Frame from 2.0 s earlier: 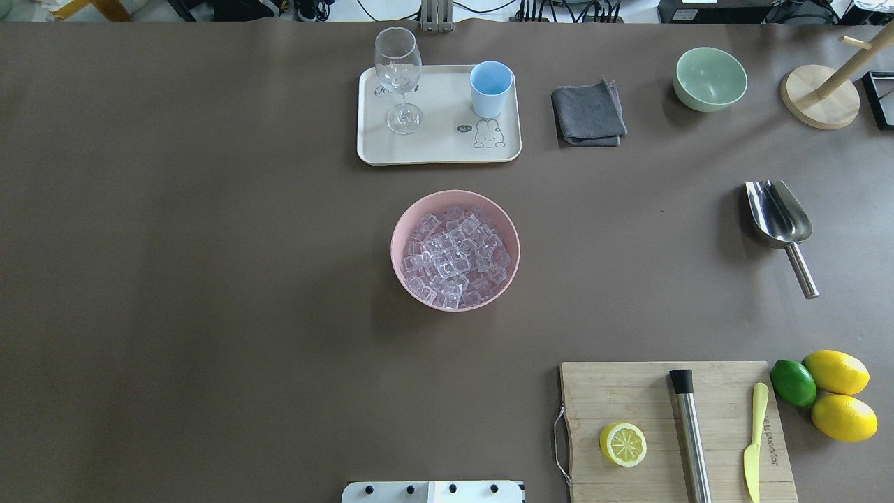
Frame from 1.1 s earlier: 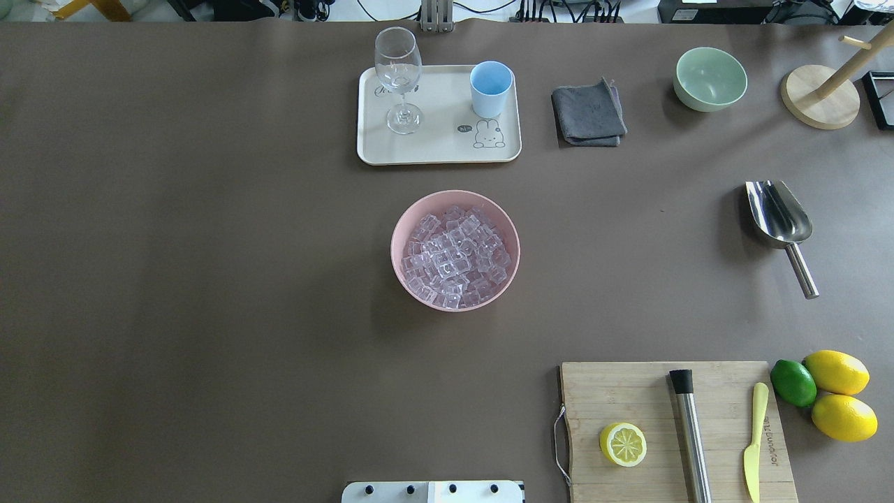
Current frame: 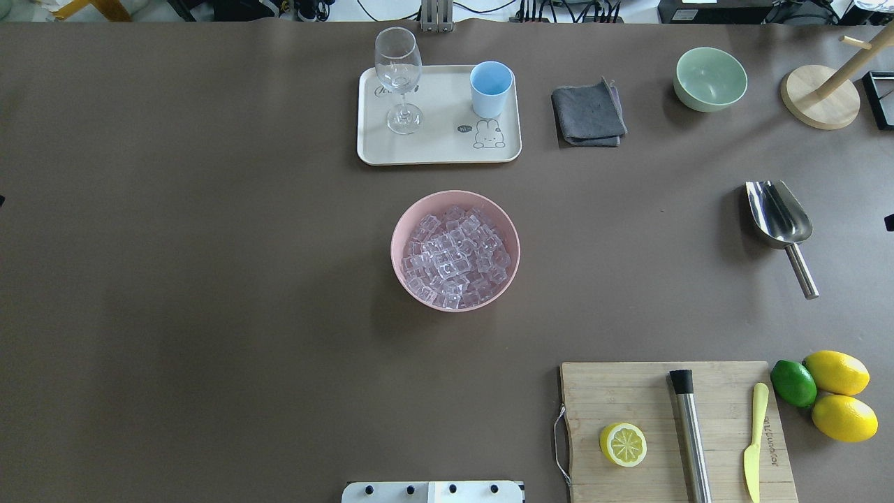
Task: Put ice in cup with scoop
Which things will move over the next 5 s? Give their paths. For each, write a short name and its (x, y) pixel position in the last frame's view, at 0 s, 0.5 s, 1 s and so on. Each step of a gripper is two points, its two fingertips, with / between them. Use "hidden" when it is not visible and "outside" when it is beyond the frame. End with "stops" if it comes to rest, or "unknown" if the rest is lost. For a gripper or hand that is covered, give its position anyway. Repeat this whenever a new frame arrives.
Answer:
metal scoop: (784, 229) (784, 229) (784, 229) (784, 229) (784, 229) (784, 229) (782, 227) (776, 216) (764, 198) (755, 187) (748, 178)
robot's left gripper: outside/(6, 206) (61, 189)/(99, 206) (110, 205)/(144, 227) (112, 206)/(146, 228) (75, 195)/(113, 213) (18, 176)/(61, 187) (19, 175)/(63, 186) (30, 176)/(73, 188) (39, 178)/(82, 191) (46, 175)/(89, 189) (89, 185)/(127, 203)
robot's right gripper: (887, 227)/outside (846, 250)/outside (807, 263)/(858, 265) (779, 264)/(829, 264) (771, 267)/(817, 266) (782, 275)/(804, 275) (786, 275)/(797, 275) (781, 267)/(793, 267) (768, 250)/(780, 249) (763, 241)/(775, 238) (758, 234)/(770, 231)

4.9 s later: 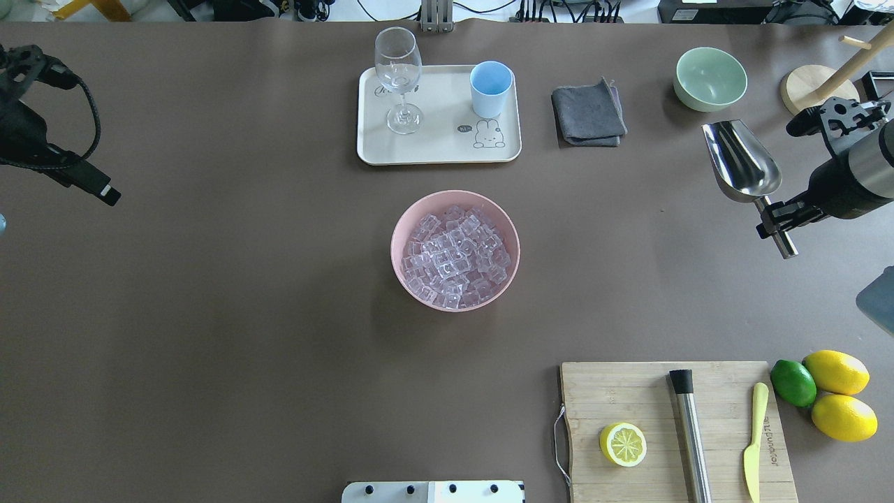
metal scoop: (749, 179) (743, 174) (737, 171) (729, 189) (721, 211) (712, 233) (676, 245) (626, 234) (590, 227) (576, 245) hidden
robot's left gripper: (77, 184)/(117, 201) (143, 194)/(175, 218) (193, 196)/(219, 227) (240, 180)/(261, 217) (286, 172)/(300, 215) (312, 193)/(318, 241) (347, 206)/(349, 255) (376, 225)/(379, 272) (384, 233)/(387, 280) (396, 238)/(400, 285) (398, 240)/(403, 287)
robot's right gripper: (758, 234)/(770, 231) (757, 232)/(768, 228) (765, 231)/(774, 224) (790, 234)/(796, 222) (790, 249)/(793, 235) (791, 258)/(792, 243) (747, 266)/(747, 250) (714, 242)/(712, 225) (672, 219)/(669, 202) (642, 234)/(639, 219) (632, 230)/(629, 215)

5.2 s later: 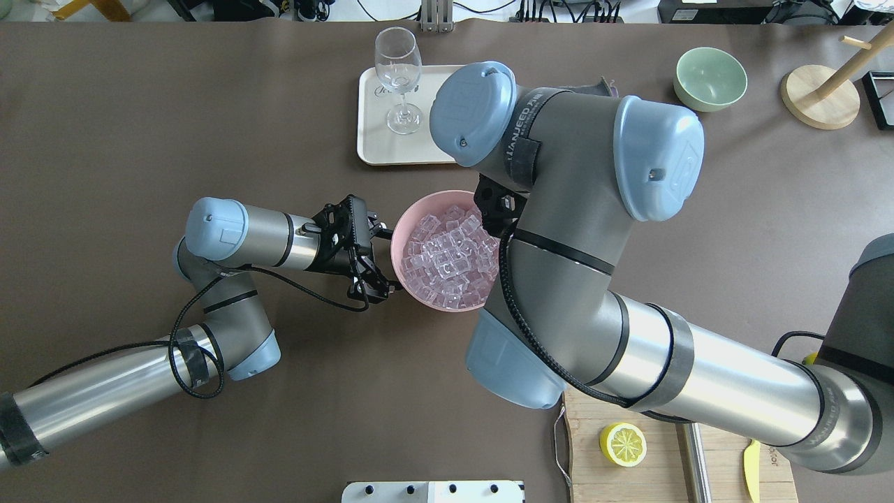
robot's right gripper: (623, 226)/(620, 212) (611, 223)/(609, 209) (598, 222)/(596, 209) (591, 225)/(589, 212) (593, 225)/(591, 212) (609, 223)/(605, 210) (616, 212)/(613, 199) (610, 202)/(607, 189) (604, 203)/(602, 190) (599, 208)/(598, 196) (589, 217)/(589, 205)

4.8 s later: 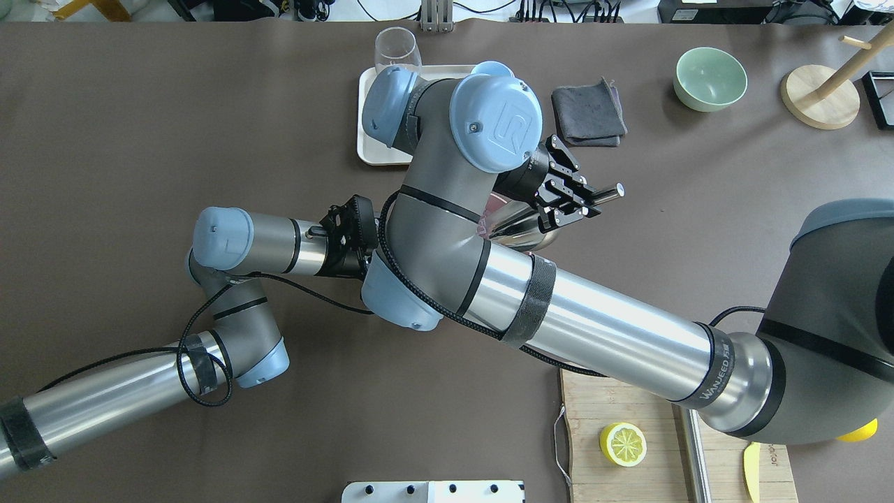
metal scoop: (525, 228) (513, 229) (522, 234) (521, 235) (510, 235) (499, 228) (497, 225) (505, 227) (511, 208) (511, 182) (526, 161)
clear ice cubes: hidden hidden (453, 238) (453, 235) (446, 228) (442, 215) (443, 211) (454, 211) (493, 209) (519, 198) (531, 177)
robot's left gripper: (409, 240)/(417, 286) (409, 241)/(418, 288) (410, 243)/(418, 289) (412, 246)/(421, 293) (412, 248)/(421, 294) (412, 248)/(421, 294) (413, 249)/(421, 295) (414, 251)/(422, 297) (414, 252)/(422, 298) (412, 250)/(420, 297) (390, 236)/(399, 283)
robot's right gripper: (595, 214)/(594, 201) (577, 223)/(576, 211) (580, 239)/(581, 226) (586, 246)/(587, 234) (559, 246)/(562, 234) (549, 246)/(552, 234) (549, 248)/(553, 236) (563, 259)/(567, 246) (568, 253)/(574, 241) (556, 230)/(563, 218) (563, 221)/(570, 212)

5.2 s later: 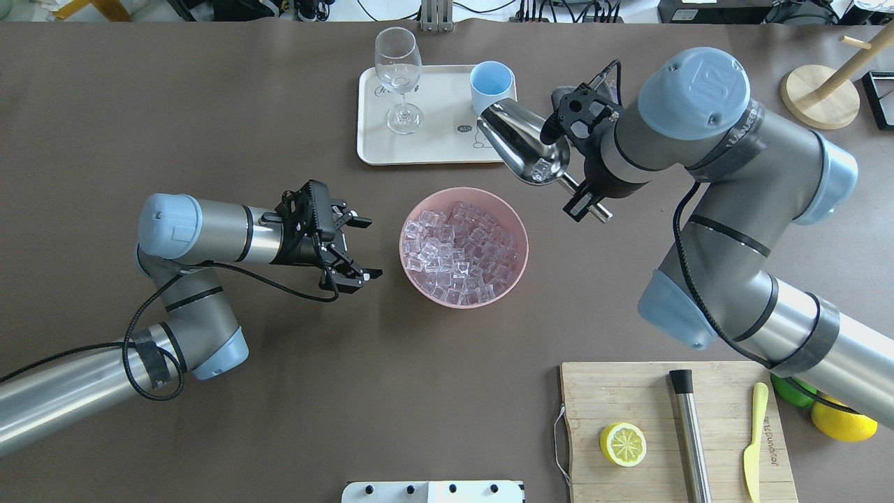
metal scoop: (535, 152) (599, 108) (629, 92) (585, 70) (549, 79) (534, 101) (527, 108) (524, 107) (526, 104) (563, 82) (679, 93)
clear ice cubes: (539, 169) (601, 123) (637, 108) hidden hidden hidden hidden hidden hidden hidden hidden
robot's left gripper: (373, 228)/(382, 275) (315, 203)/(329, 248) (260, 171)/(283, 213) (161, 143)/(193, 175) outside/(43, 155) outside outside stops
robot's right gripper: (572, 208)/(580, 199) (627, 165)/(636, 158) (647, 152)/(658, 148) (596, 123)/(607, 121) (560, 121)/(573, 120) (549, 145)/(562, 142) (550, 147)/(563, 143) (547, 139)/(560, 135) (547, 135)/(560, 131) (587, 118)/(600, 114) (710, 152)/(724, 148)

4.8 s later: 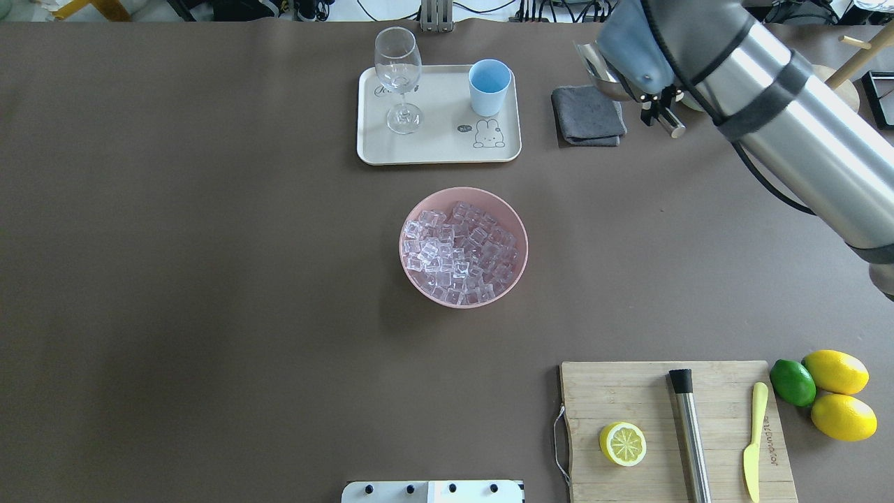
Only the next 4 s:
metal scoop: (622, 81) (757, 110) (824, 162) (835, 203) (818, 215) (805, 218) stops
robot's right gripper: (648, 126)/(661, 123) (787, 174)/(802, 171) (848, 226)/(860, 224) (846, 256)/(857, 256) (825, 264)/(836, 263) (812, 259)/(829, 259) (807, 241)/(855, 238) outside outside

